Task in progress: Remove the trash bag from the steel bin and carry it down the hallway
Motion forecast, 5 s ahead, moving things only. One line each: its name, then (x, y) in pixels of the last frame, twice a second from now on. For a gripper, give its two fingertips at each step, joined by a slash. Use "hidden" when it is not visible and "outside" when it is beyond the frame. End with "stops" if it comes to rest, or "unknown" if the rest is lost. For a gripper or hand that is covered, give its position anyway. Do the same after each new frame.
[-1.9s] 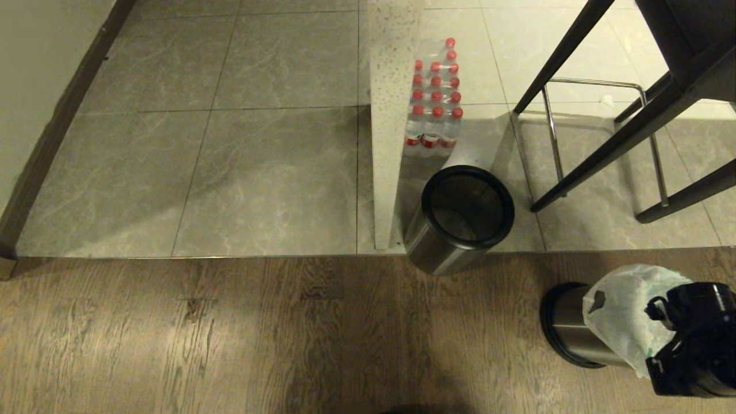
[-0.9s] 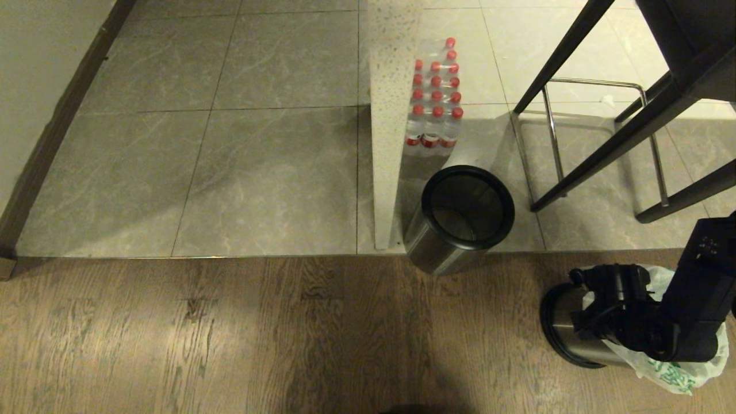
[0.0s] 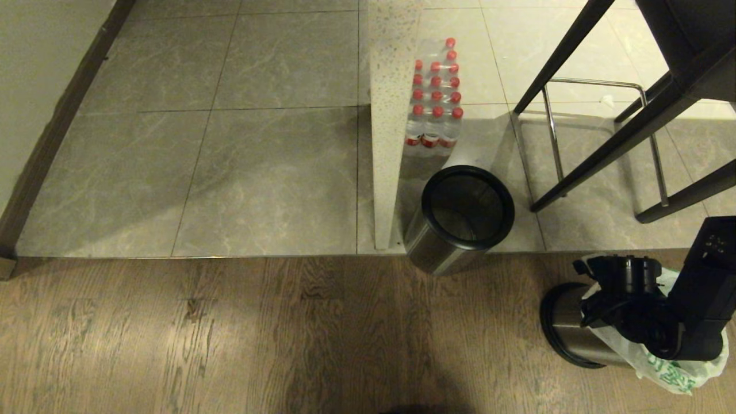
white plastic trash bag with green print: (652, 325) (653, 325) (654, 324) (661, 324) (657, 323) (657, 324) (658, 326) (660, 327) (665, 326) (672, 325) (681, 325)
steel bin with black base: (628, 323) (628, 323) (628, 323) (628, 323) (628, 323) (629, 323) (631, 323) (632, 323) (637, 322) (642, 323) (646, 324)
robot's right gripper: (607, 305)/(609, 305) (617, 302)/(618, 301) (640, 295)/(642, 295) (677, 317)/(678, 317) (713, 344)/(714, 344) (654, 326)/(655, 326) (617, 324)/(619, 324) (617, 315)/(619, 315) (631, 316)/(632, 315) (656, 314)/(658, 314) (682, 319)/(684, 319)

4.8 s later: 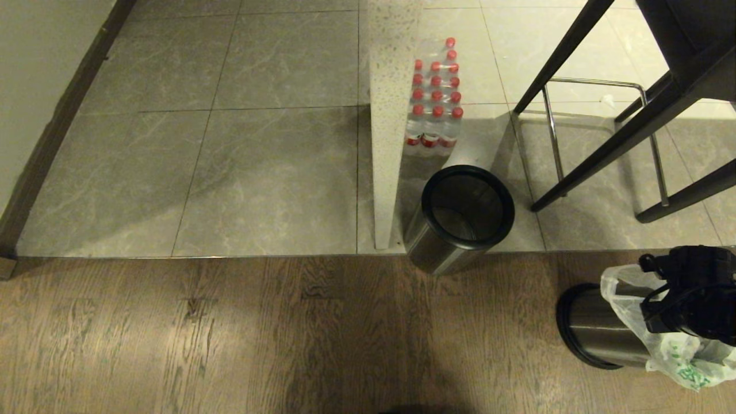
white plastic trash bag with green print: (677, 324) (685, 327) (692, 329) (697, 329) stops
robot's right gripper: (673, 317)/(674, 317) (692, 330)/(693, 330) (698, 345)/(700, 345) (712, 341)/(714, 341) (726, 345)/(728, 345) outside (720, 351)/(721, 351) (703, 350)/(705, 351) (698, 340)/(700, 340) (689, 339)/(714, 346) (693, 337)/outside

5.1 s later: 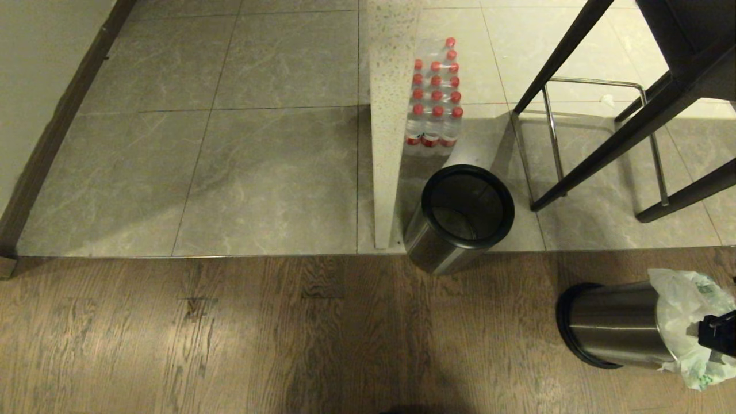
white plastic trash bag with green print: (700, 327) (700, 327) (700, 327) (701, 326) (704, 325) (709, 325) (711, 325) (713, 325) (713, 329) (699, 330) (661, 353)
robot's right gripper: (693, 337)/outside (680, 333)/outside (676, 332)/(733, 357) (687, 337)/(719, 351) (713, 341)/(714, 341) outside outside outside outside outside outside

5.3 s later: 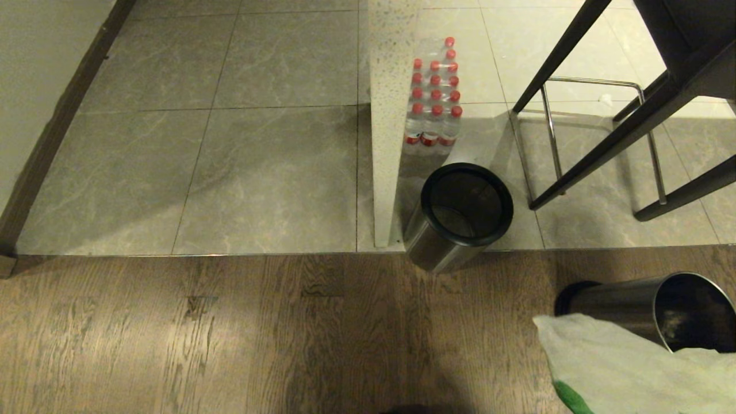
white plastic trash bag with green print: (644, 382) (649, 384) (653, 387) (654, 389) (598, 398) (648, 389) (625, 396) (624, 400) (612, 404) (591, 407) (588, 408)
steel bin with black base: (646, 324) (647, 323) (647, 322) (647, 321) (647, 321) (646, 322) (639, 331) (632, 340) (627, 351) (623, 360) (621, 366)

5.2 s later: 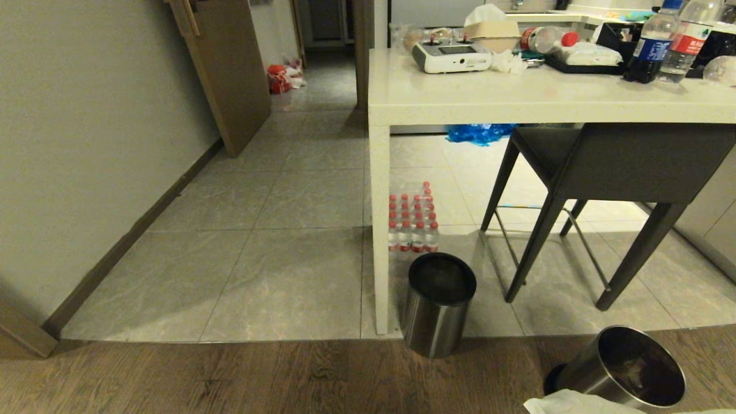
white plastic trash bag with green print: (587, 408) (612, 404) (605, 405) (596, 406) (593, 406) (593, 406) (584, 410) (594, 409) stops
steel bin with black base: (620, 369) (635, 369) (665, 368) (689, 368) (708, 368) (720, 371) (723, 381) hidden hidden hidden hidden

